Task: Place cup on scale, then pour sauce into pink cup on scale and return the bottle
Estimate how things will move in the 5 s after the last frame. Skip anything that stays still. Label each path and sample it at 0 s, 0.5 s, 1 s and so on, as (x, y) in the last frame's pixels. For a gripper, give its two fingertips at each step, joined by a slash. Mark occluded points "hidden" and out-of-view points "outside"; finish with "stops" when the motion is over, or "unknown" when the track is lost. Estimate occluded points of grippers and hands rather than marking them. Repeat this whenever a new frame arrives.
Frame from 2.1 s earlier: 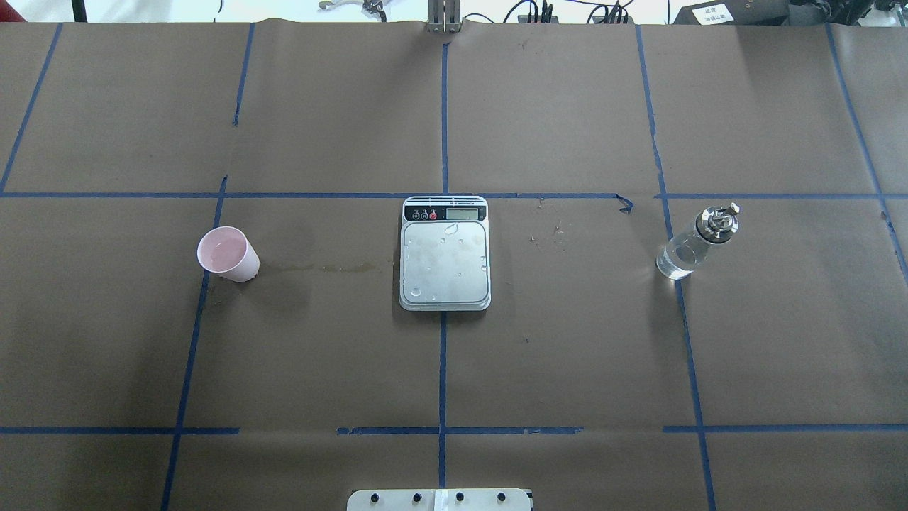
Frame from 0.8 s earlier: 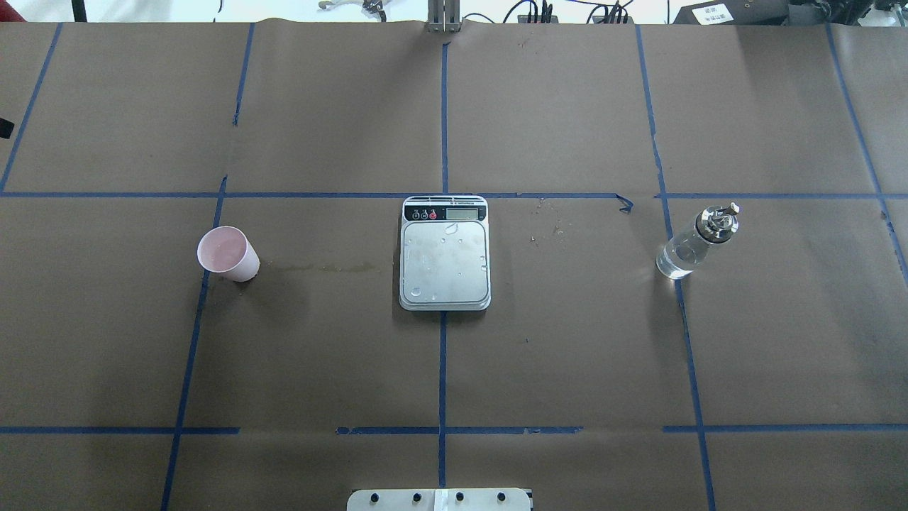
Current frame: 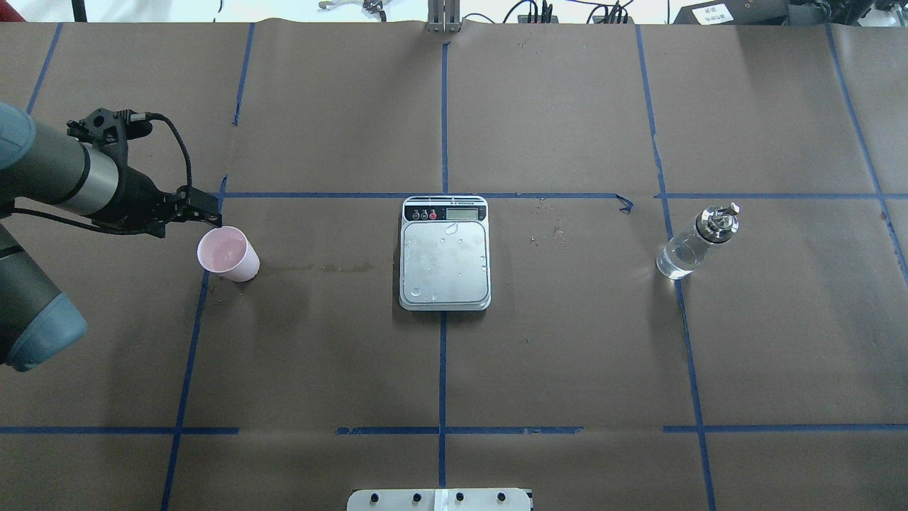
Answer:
pink plastic cup: (228, 254) (228, 254) (228, 254) (228, 252) (250, 233) (313, 185) (411, 219) (435, 234) (441, 243) stops
robot's left gripper: (166, 229)/(218, 221) (170, 243)/(222, 234) (178, 254)/(227, 247) (198, 258)/(219, 255) (216, 242)/(218, 242) (287, 193)/(289, 193) (396, 226)/(397, 225) (424, 246)/(425, 245) (419, 251)/(422, 250) (407, 236)/(443, 220) (348, 169)/(410, 142)

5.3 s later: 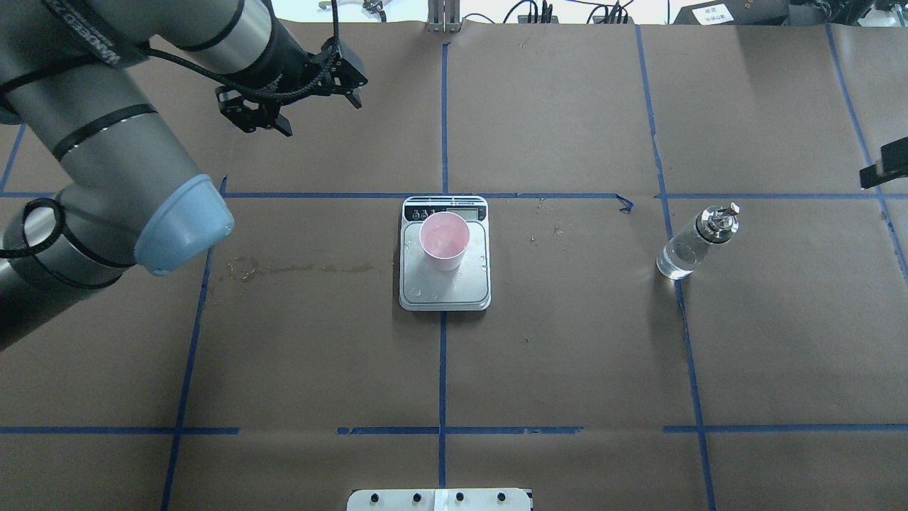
clear glass bottle with metal spout: (697, 243) (697, 243) (697, 243) (697, 243) (697, 243) (697, 243) (697, 243) (687, 230) (642, 197) (589, 183) (564, 189)
robot's left gripper: (292, 127)/(354, 103) (233, 96)/(297, 73) (211, 100)/(276, 79) (156, 113)/(221, 110) (65, 106)/(131, 121) (44, 101)/(110, 120) (41, 103)/(107, 123) (43, 105)/(108, 125) (33, 100)/(99, 120) outside/(15, 113) outside
robot's right gripper: (860, 182)/outside (744, 253)/(809, 264) (697, 273)/(759, 280) (691, 267)/(752, 269) (679, 263)/(737, 265) (673, 260)/(730, 260) (664, 239)/(721, 238) (661, 224)/(702, 221) (621, 202)/(664, 190) (555, 183)/(597, 163) (555, 191)/(582, 164)

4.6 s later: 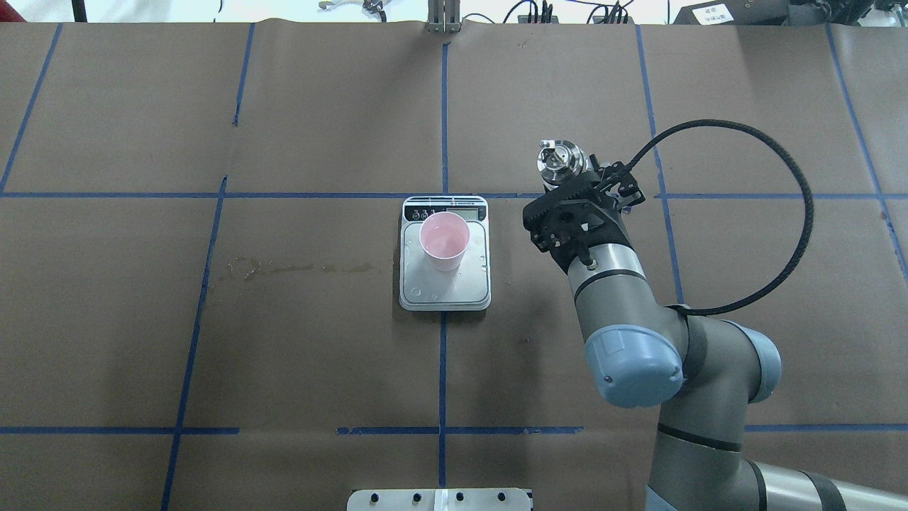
clear glass bottle with metal spout: (575, 180) (562, 189) (558, 188) (554, 187) (551, 179) (550, 175) (549, 179) (544, 189) (528, 198) (549, 205) (618, 209)
robot's right gripper: (552, 184)/(592, 161) (553, 191)/(575, 163) (559, 189)/(563, 160) (553, 187)/(552, 160) (557, 176)/(545, 151) (560, 170)/(542, 146) (555, 176)/(546, 151) (543, 186)/(552, 161) (516, 193)/(547, 173) (522, 195)/(563, 185) (592, 198)/(633, 198)

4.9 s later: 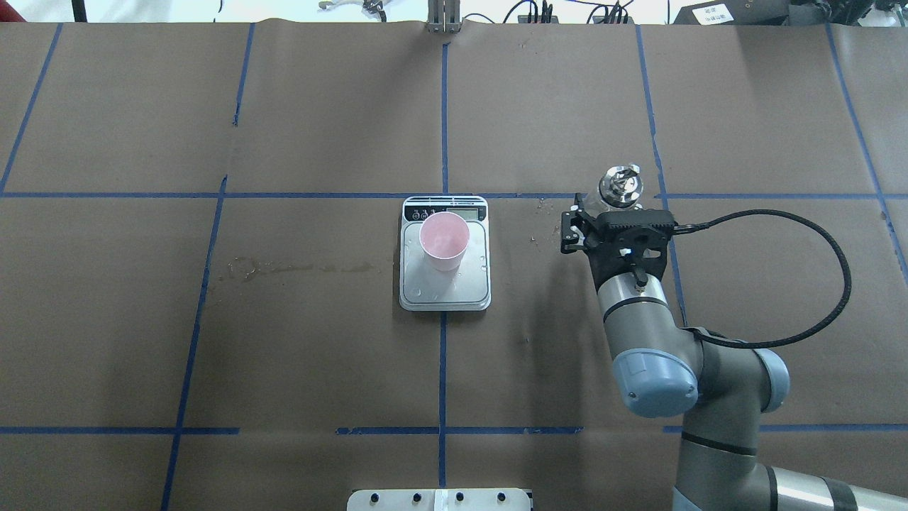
clear glass bottle with metal spout: (609, 209) (667, 212) (685, 223) (687, 231) stops
robot's right gripper: (579, 197)/(621, 195) (639, 197)/(680, 201) (666, 208)/(707, 212) (665, 216)/(706, 220) (664, 220)/(705, 224) (657, 224)/(712, 229) (660, 252)/(715, 255) (670, 293)/(728, 295) (672, 300)/(743, 313) (721, 221)/(805, 225) (834, 131)/outside

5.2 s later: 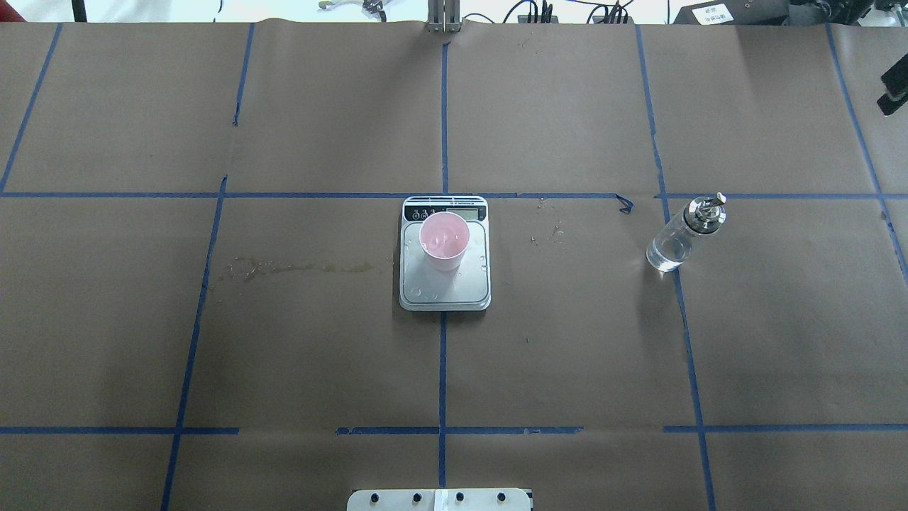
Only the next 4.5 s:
robot's right gripper: (889, 110)/outside outside outside outside outside outside stops

